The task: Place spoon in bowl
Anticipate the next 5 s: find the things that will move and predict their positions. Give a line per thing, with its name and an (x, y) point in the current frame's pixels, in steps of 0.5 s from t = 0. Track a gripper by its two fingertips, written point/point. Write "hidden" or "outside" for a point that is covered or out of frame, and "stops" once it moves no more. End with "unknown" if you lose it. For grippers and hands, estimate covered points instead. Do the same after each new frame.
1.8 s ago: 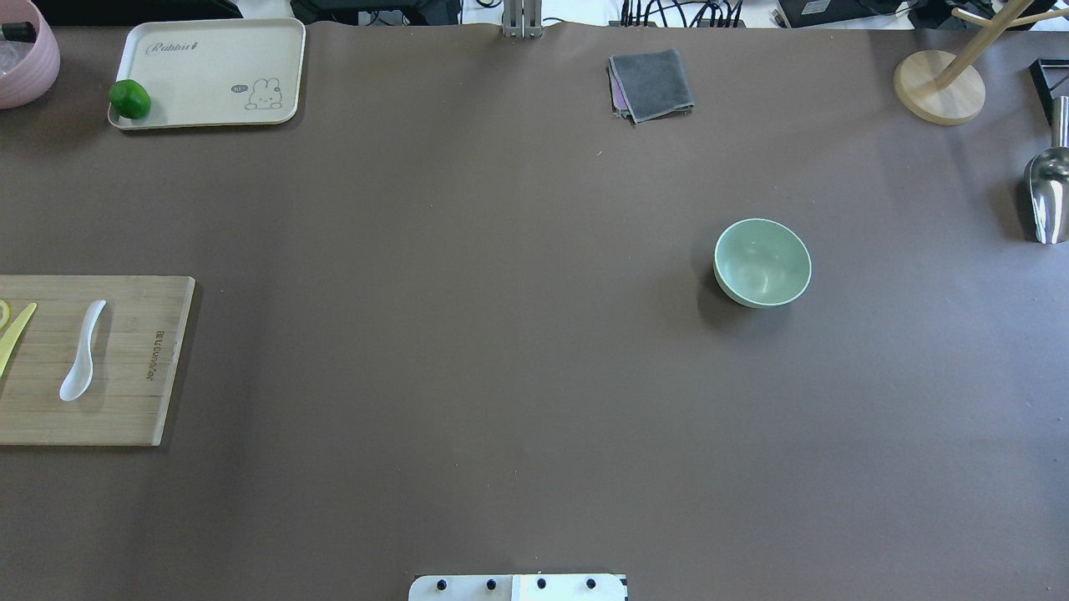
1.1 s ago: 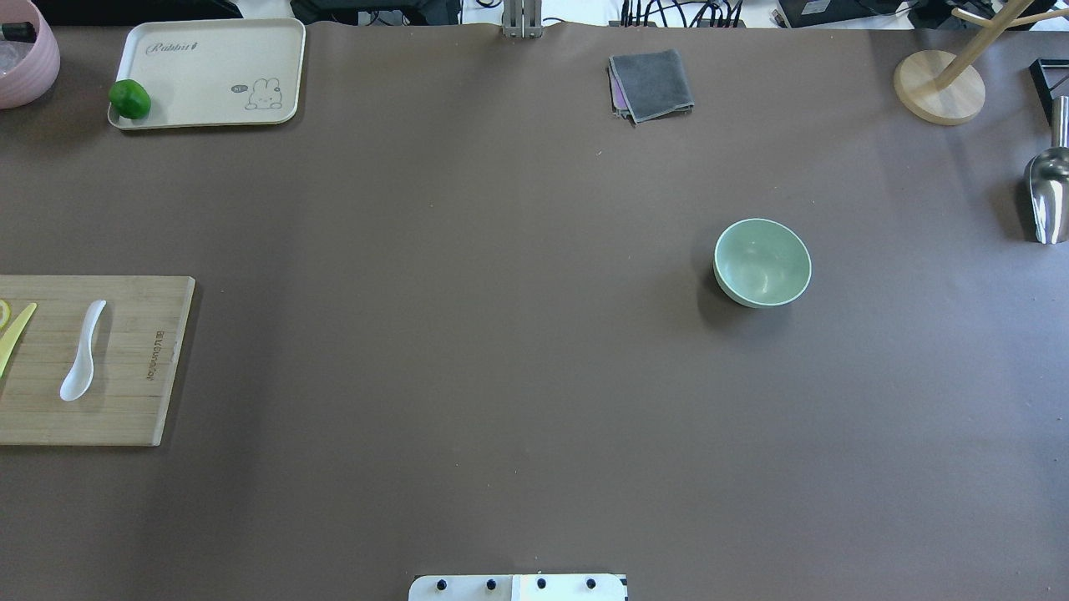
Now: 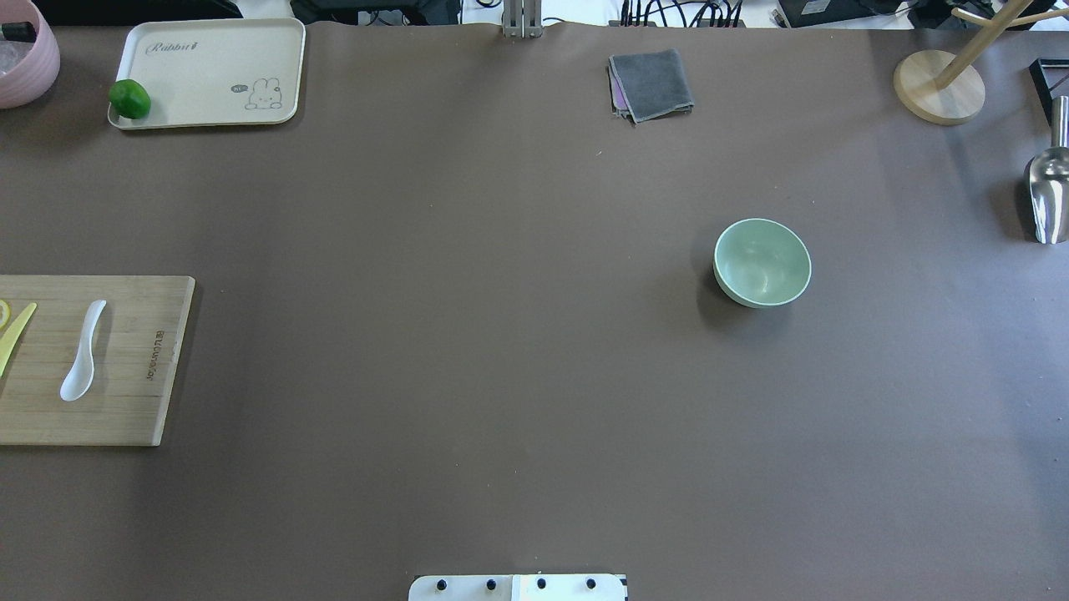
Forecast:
light green bowl: (762, 264) (762, 264) (761, 264) (739, 268) (717, 273) (618, 293) (496, 318) (479, 320) stops
robot's left gripper: outside outside outside outside outside outside outside outside outside (4, 325)/(62, 322) (56, 335)/(98, 334)
robot's right gripper: outside (922, 197)/(981, 206) (792, 244)/(843, 259) (777, 274)/(824, 287) (763, 289)/(773, 292) (651, 291)/(653, 292) (538, 334)/(540, 335) (499, 306)/(533, 321) (601, 237)/(670, 255) (798, 199)/(871, 203) (993, 191)/(1065, 188)

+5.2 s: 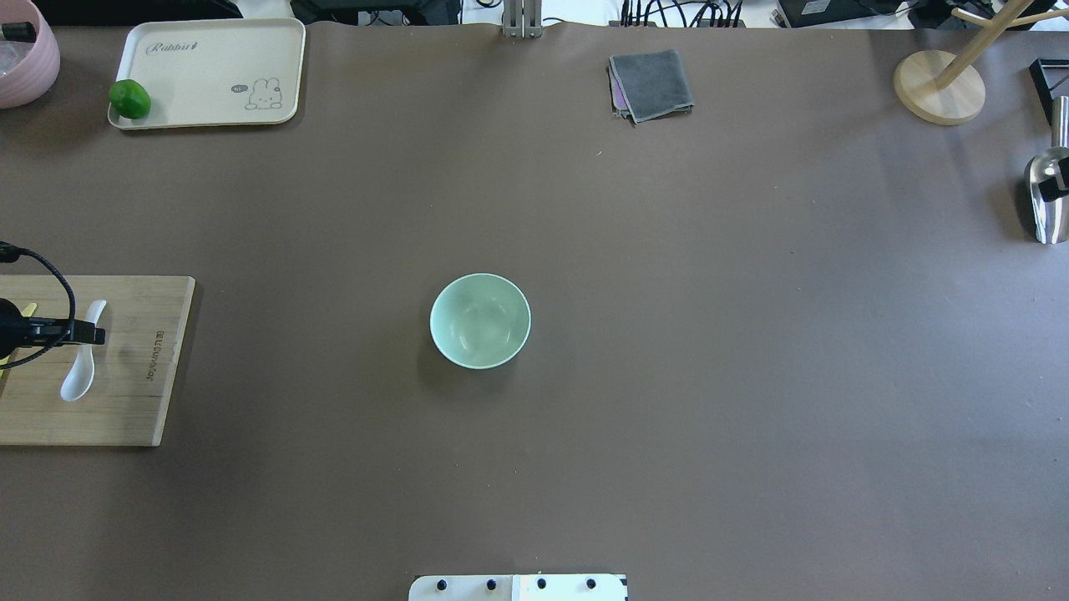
white ceramic spoon: (82, 354) (82, 354) (140, 322) (222, 285) (368, 274) (467, 301) stops
robot's left gripper: (71, 336)/(102, 335) (76, 337)/(100, 337) (104, 326)/(114, 325) (216, 262)/(225, 259) (396, 258)/(406, 253) (456, 287)/(466, 282) (426, 293)/(475, 274) (273, 243)/(345, 239) outside/(82, 191) outside outside
robot's right gripper: (1038, 196)/outside (1049, 197)/outside (1051, 199)/outside (1060, 207)/outside outside outside outside outside outside outside outside

